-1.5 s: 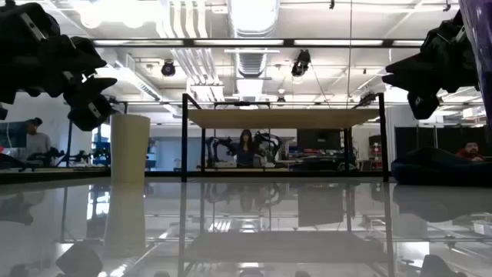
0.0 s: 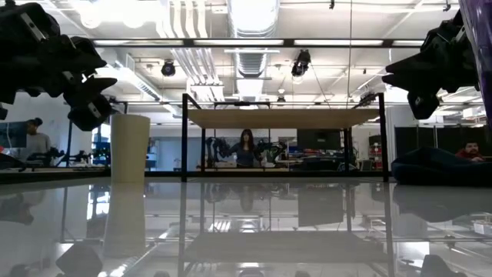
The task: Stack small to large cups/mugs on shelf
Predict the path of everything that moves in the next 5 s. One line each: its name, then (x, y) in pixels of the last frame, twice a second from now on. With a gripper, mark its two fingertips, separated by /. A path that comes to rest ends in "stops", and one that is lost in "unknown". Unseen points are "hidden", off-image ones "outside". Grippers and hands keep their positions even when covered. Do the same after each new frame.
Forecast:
robot's left gripper: (110, 92)/(103, 78) (110, 92)/(103, 78) (135, 75)/(132, 61) (138, 31)/(134, 19) (117, 10)/outside outside outside outside outside outside outside
robot's right gripper: (386, 71)/(383, 77) (378, 55)/(377, 62) (380, 46)/(378, 54) (381, 40)/(379, 48) (390, 12)/(387, 20) (386, 17)/(382, 25) (383, 21)/(380, 28) (383, 21)/(379, 29) (381, 25)/(377, 32) stops

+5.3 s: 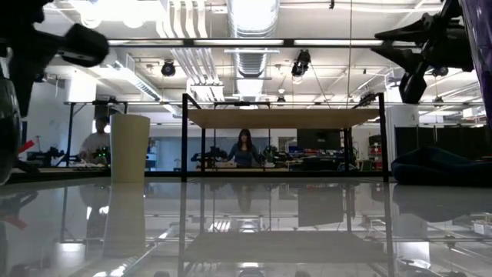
large glossy black mug: (6, 132) (5, 131) (11, 135) (16, 140) (22, 145) (26, 145) (36, 146) (42, 146) (42, 146) stops
robot's left gripper: (8, 112)/(6, 112) (12, 121)/(1, 120) (50, 127)/(30, 128) (22, 88)/(13, 80) outside outside (22, 132)/(22, 132) (33, 130)/(32, 129) outside/(6, 96) outside outside
robot's right gripper: (372, 39)/(370, 47) (366, 46)/(364, 54) stops

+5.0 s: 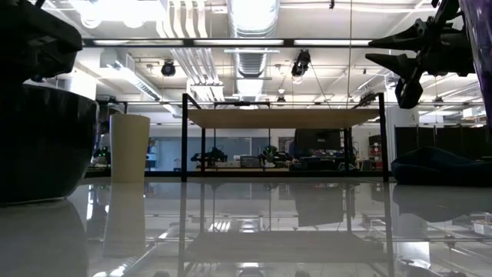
large glossy black mug: (45, 143) (138, 60) (202, 51) (222, 76) (222, 83) (221, 88) stops
robot's left gripper: outside (103, 45)/(104, 45) (186, 56)/(186, 55) (210, 79)/(210, 79) (203, 80)/(203, 80) (201, 86)/(203, 86) (199, 84)/(203, 83) (189, 42)/(192, 39) outside outside (183, 19)/(184, 16)
robot's right gripper: (367, 46)/(364, 54) (367, 45)/(364, 54) (366, 46)/(364, 54) (366, 46)/(364, 54) (367, 46)/(364, 54) (367, 46)/(365, 54) (367, 46)/(365, 55) (367, 45)/(365, 54) outside/(366, 1) outside outside

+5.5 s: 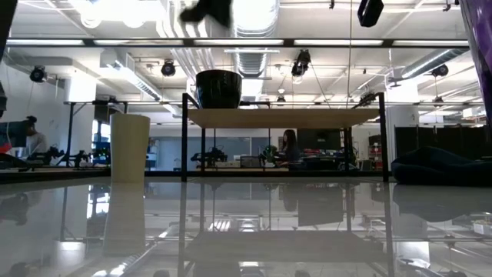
robot's left gripper: (227, 21)/(224, 25) outside outside outside outside outside outside outside outside outside outside

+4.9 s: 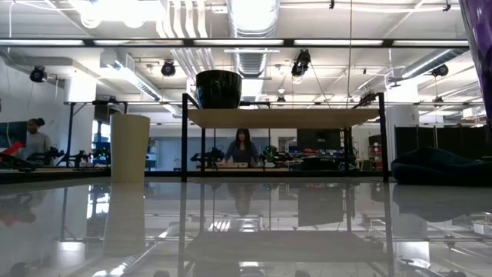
lavender-gray mug: hidden hidden hidden hidden (364, 34) (295, 52) (271, 79) (269, 84) (262, 88) stops
robot's right gripper: outside outside outside outside (369, 22)/(369, 23) (308, 55)/(308, 56) (285, 72)/(285, 72) (285, 80)/(286, 80) (275, 75)/(281, 77) (277, 68)/(285, 72) (285, 66)/(286, 66)

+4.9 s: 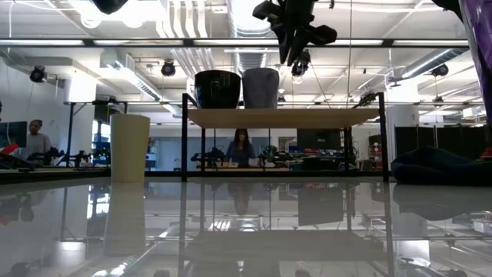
robot's left gripper: outside outside outside outside outside (220, 29)/(221, 24) (237, 41)/(238, 36) (234, 59)/(235, 56) (236, 66)/(237, 63) (237, 72)/(238, 69) (239, 74)/(240, 71)
robot's right gripper: (284, 64)/(288, 66) (288, 77)/(288, 77) (275, 75)/(275, 75) (271, 71)/(271, 71) (287, 46)/(287, 46) (289, 50)/(289, 50) (292, 59)/(292, 59) (296, 47)/(296, 47) (295, 51)/(295, 51) (295, 52)/(295, 52) (293, 55)/(293, 55)

